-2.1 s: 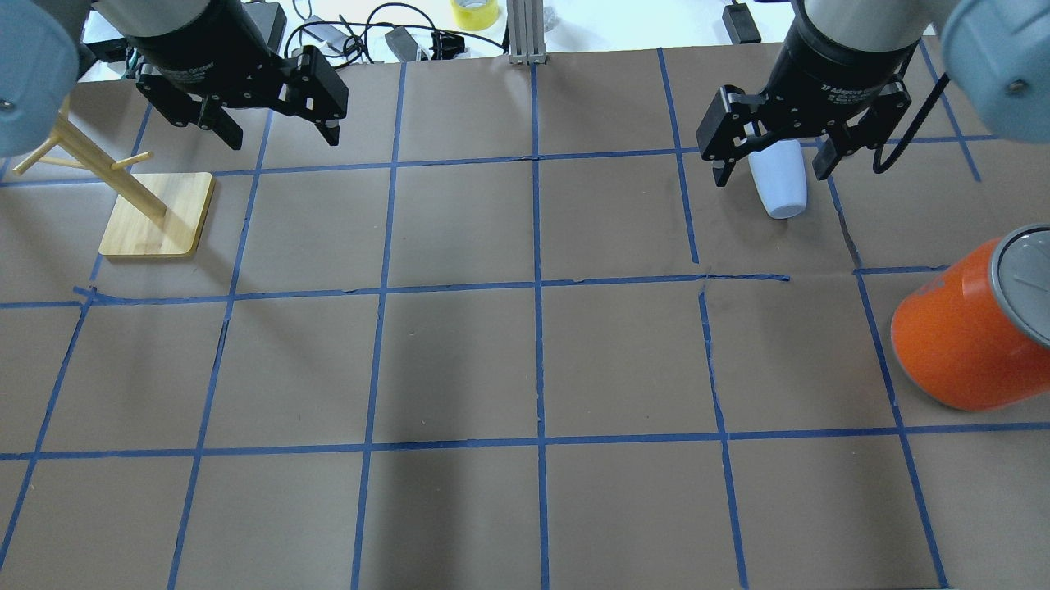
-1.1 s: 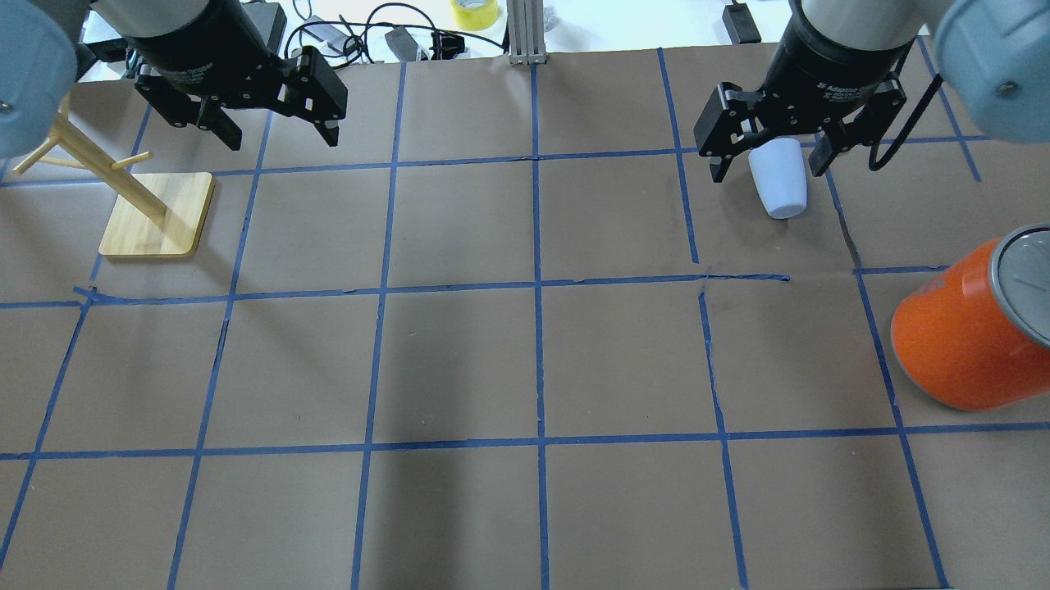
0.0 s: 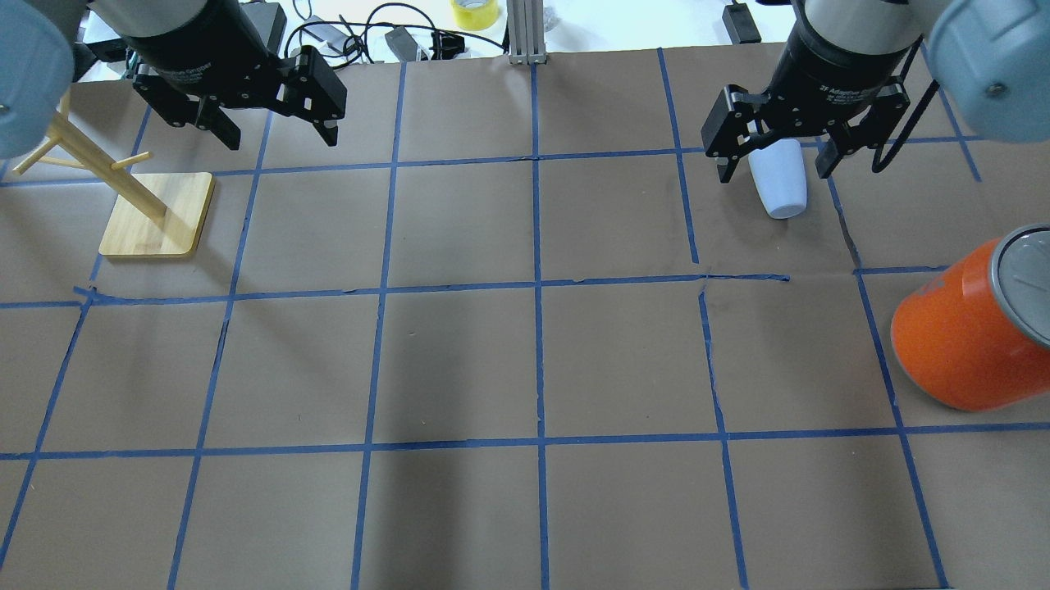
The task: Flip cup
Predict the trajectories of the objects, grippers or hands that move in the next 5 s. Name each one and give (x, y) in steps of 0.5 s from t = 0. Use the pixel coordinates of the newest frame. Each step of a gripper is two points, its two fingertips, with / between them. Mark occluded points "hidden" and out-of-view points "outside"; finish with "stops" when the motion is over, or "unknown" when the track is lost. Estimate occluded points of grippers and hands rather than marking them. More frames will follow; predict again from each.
pale blue cup: (779, 179) (779, 179) (779, 179) (779, 179) (779, 179) (780, 179) (783, 179) (775, 174) (750, 161) (624, 158) (552, 180)
robot's right gripper: (727, 174)/(817, 171) (789, 164)/(878, 170) (807, 182)/(885, 191) (789, 153)/(855, 151) (771, 162)/(830, 157) (759, 178)/(814, 173) (755, 180)/(808, 174) (757, 178)/(802, 173) (719, 162)/(764, 153) (602, 164)/(640, 137) (526, 191)/(536, 146)

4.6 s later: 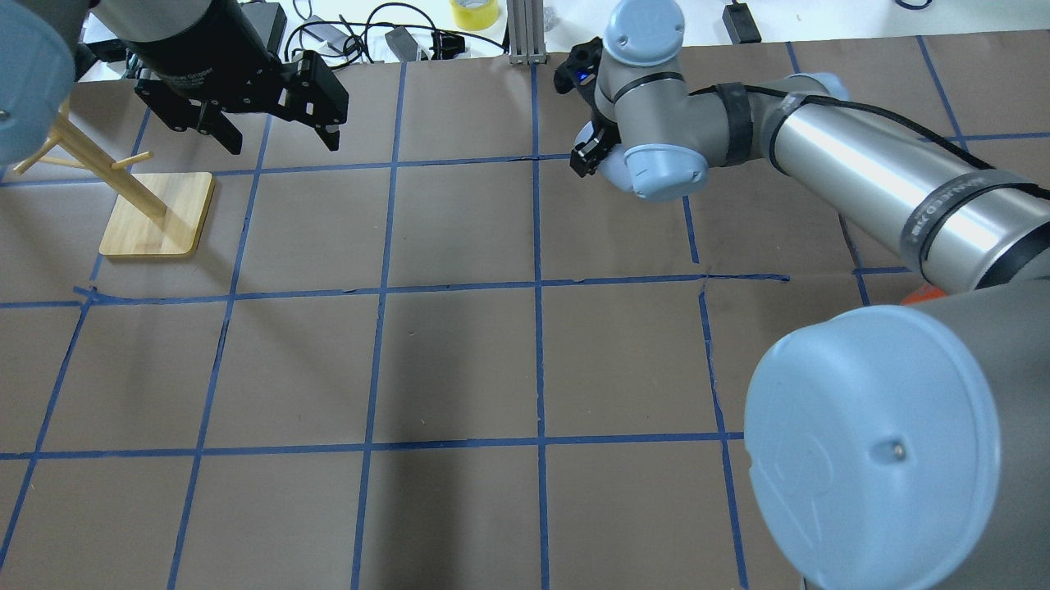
pale blue cup: (610, 157) (546, 183) (485, 207) (483, 218) (480, 230) stops
robot's left gripper: (244, 147)/(332, 142) (244, 147)/(332, 142) (244, 147)/(332, 142) (244, 148)/(333, 143) (244, 149)/(333, 144) (244, 150)/(332, 145) (249, 150)/(337, 144) (267, 152)/(345, 141) (356, 175)/(414, 158) (413, 215)/(459, 197) (448, 235)/(486, 213)
robot's right gripper: (592, 166)/(627, 137) (521, 194)/(526, 148) (480, 230)/(471, 184) (472, 255)/(461, 212) (475, 262)/(464, 219) (477, 265)/(464, 215) (470, 244)/(463, 189) (518, 178)/(544, 123) (661, 144)/(719, 112) (714, 163)/(795, 153) (728, 165)/(812, 159)

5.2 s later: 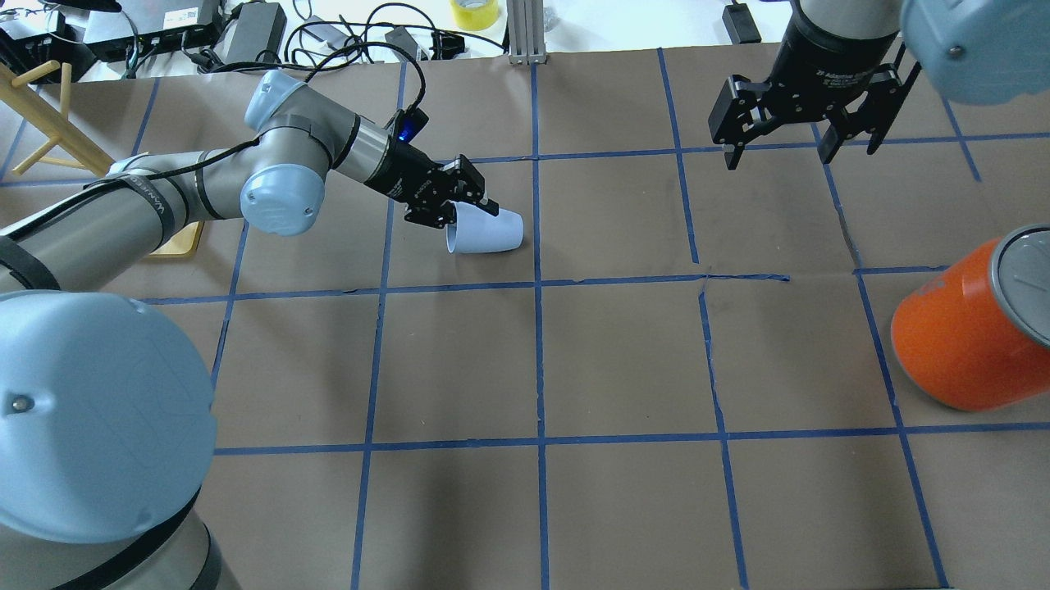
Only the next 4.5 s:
pale blue cup: (484, 229) (489, 216) (445, 191) (374, 160) (339, 154) (303, 185) stops
robot's left gripper: (475, 225)/(498, 207) (495, 199)/(496, 197) (455, 175)/(457, 174) (383, 146)/(386, 146) (362, 151)/(364, 152) (323, 183)/(325, 184) (314, 190)/(318, 190) (289, 158)/(329, 167) (257, 117)/(326, 135) (233, 128)/(318, 137)
robot's right gripper: (732, 163)/(818, 157) (737, 158)/(826, 153) (741, 157)/(831, 151) (740, 157)/(830, 152) (740, 164)/(830, 159) (740, 172)/(831, 167) (743, 177)/(834, 171) (745, 178)/(836, 172) (742, 183)/(831, 178) (738, 181)/(827, 176)

